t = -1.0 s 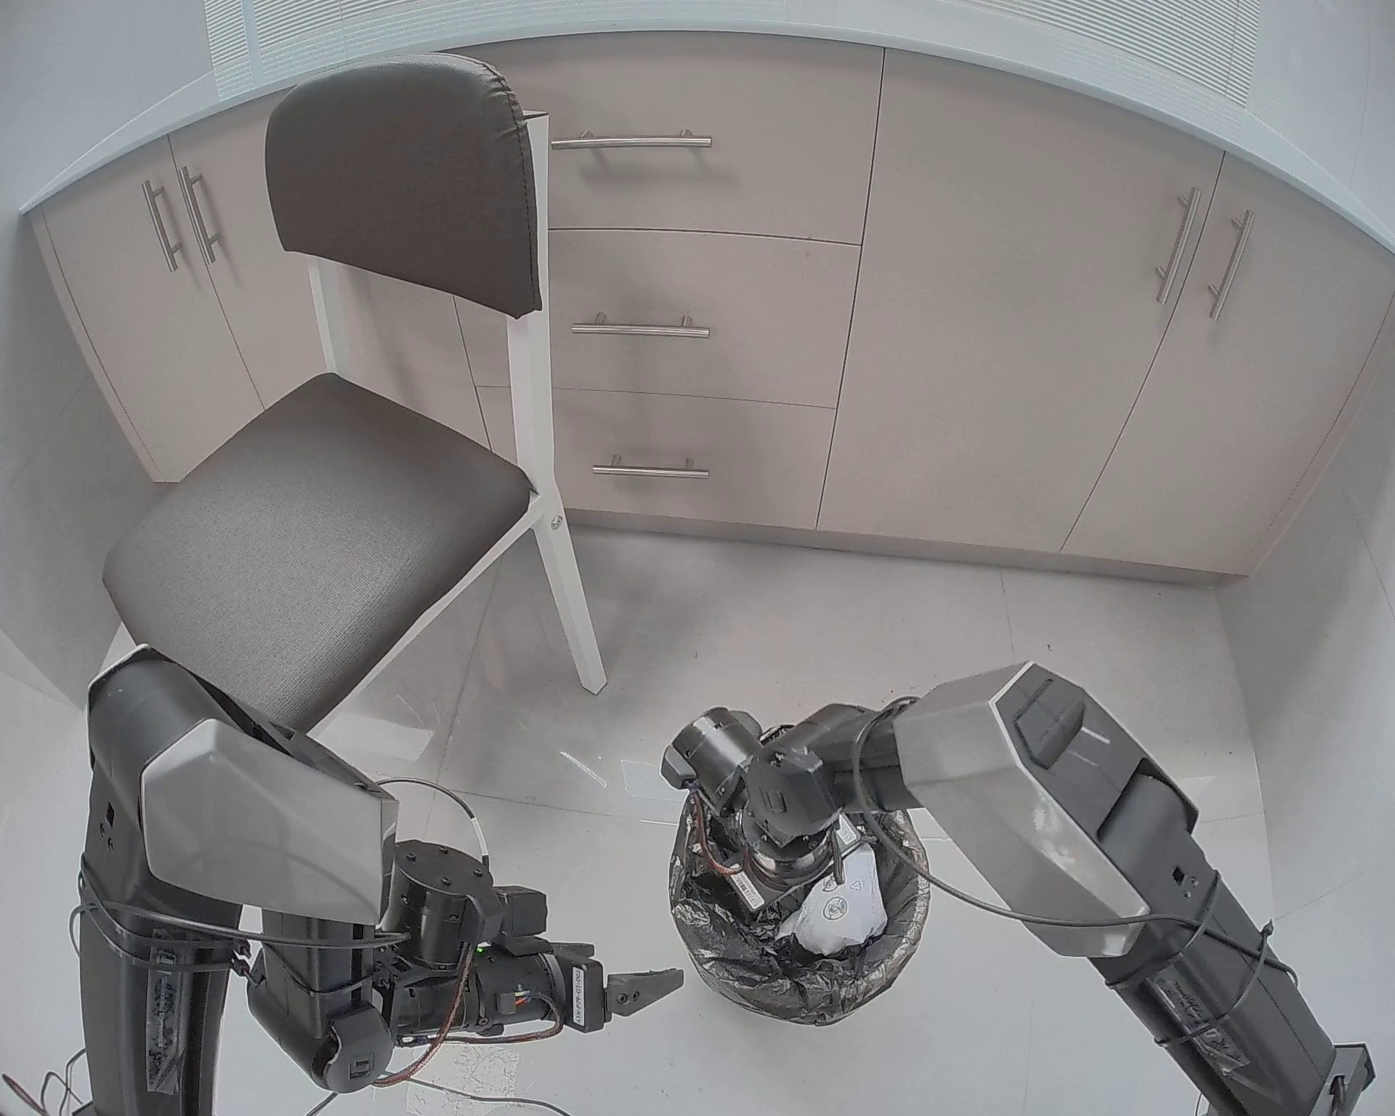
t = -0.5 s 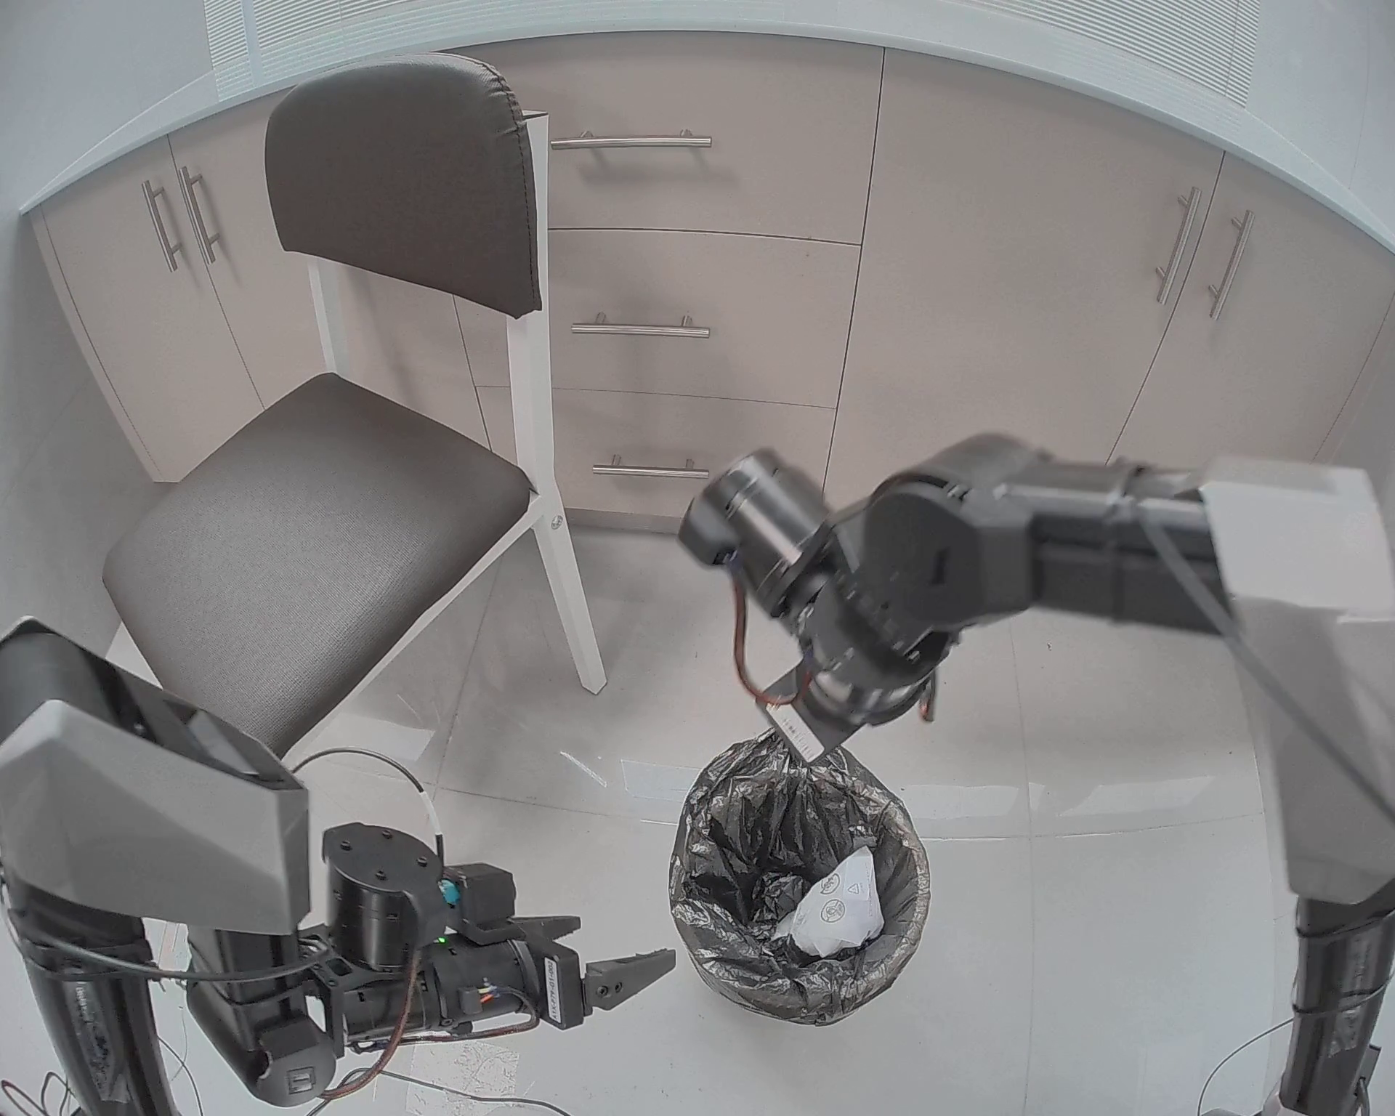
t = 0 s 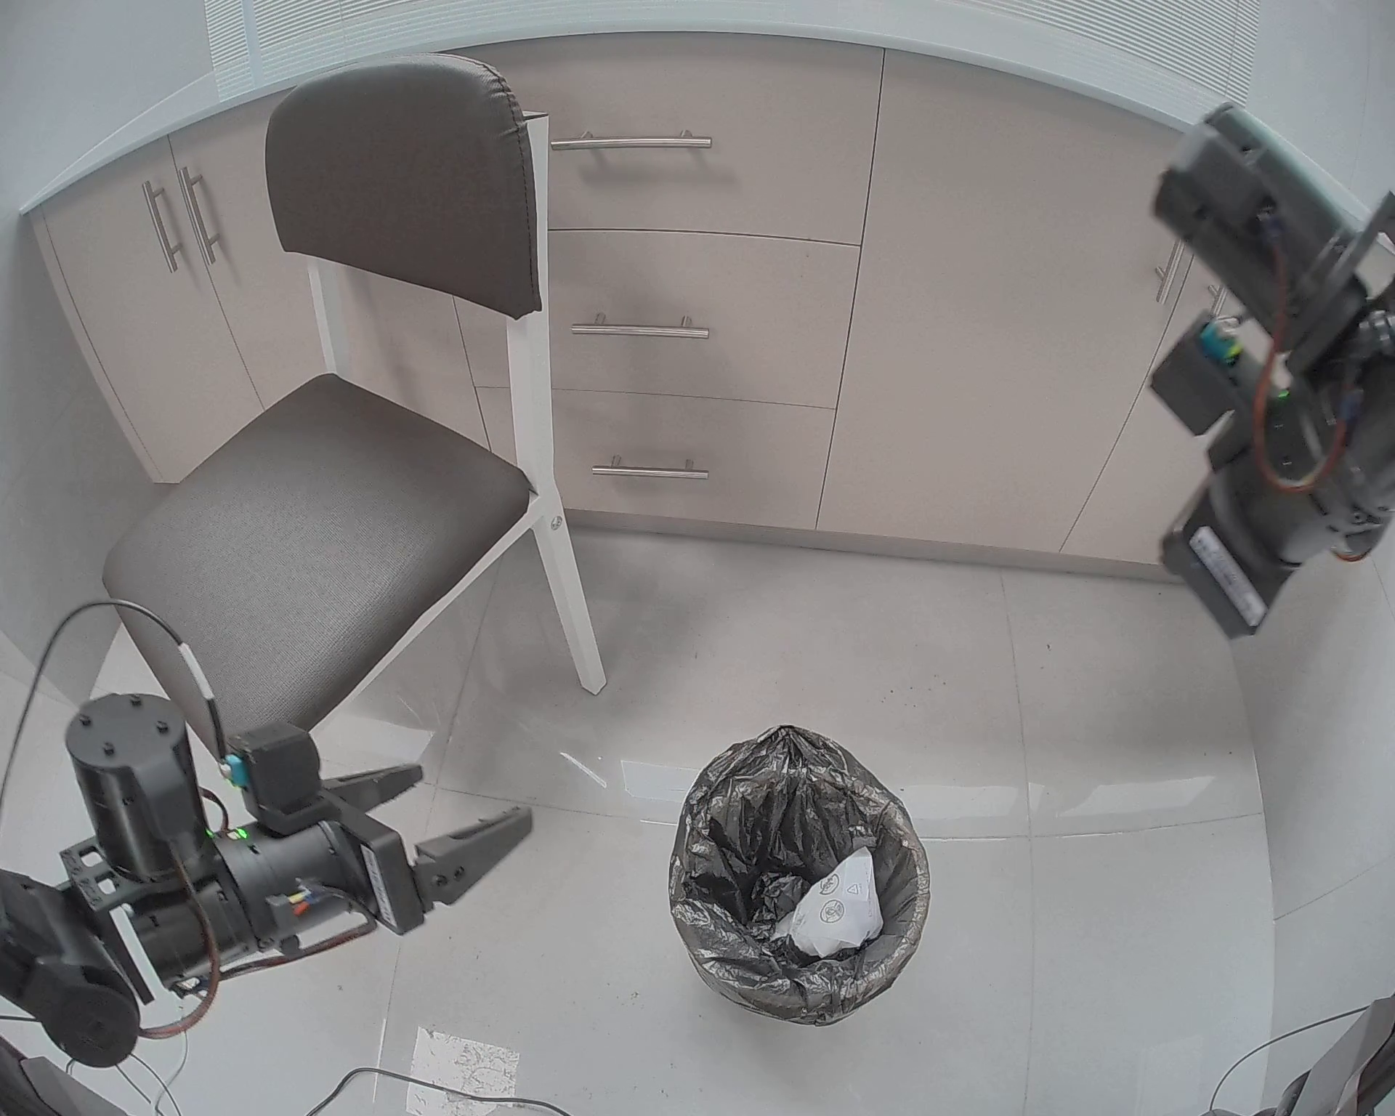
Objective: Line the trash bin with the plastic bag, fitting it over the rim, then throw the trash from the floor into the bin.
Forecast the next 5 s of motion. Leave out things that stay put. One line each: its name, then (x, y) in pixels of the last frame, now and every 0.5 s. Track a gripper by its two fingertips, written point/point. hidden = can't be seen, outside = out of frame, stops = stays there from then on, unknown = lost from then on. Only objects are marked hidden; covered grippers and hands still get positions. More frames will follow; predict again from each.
robot's left gripper: (422, 776)/(527, 818) (153, 723)/(245, 756) outside/(54, 881) (31, 935)/(112, 968) (4, 907)/(82, 930) outside/(42, 900) (14, 906)/(108, 943) (43, 929)/(133, 963) (61, 934)/(159, 985) stops
robot's right gripper: (1170, 554)/(1174, 549) outside outside outside outside outside outside outside outside outside outside

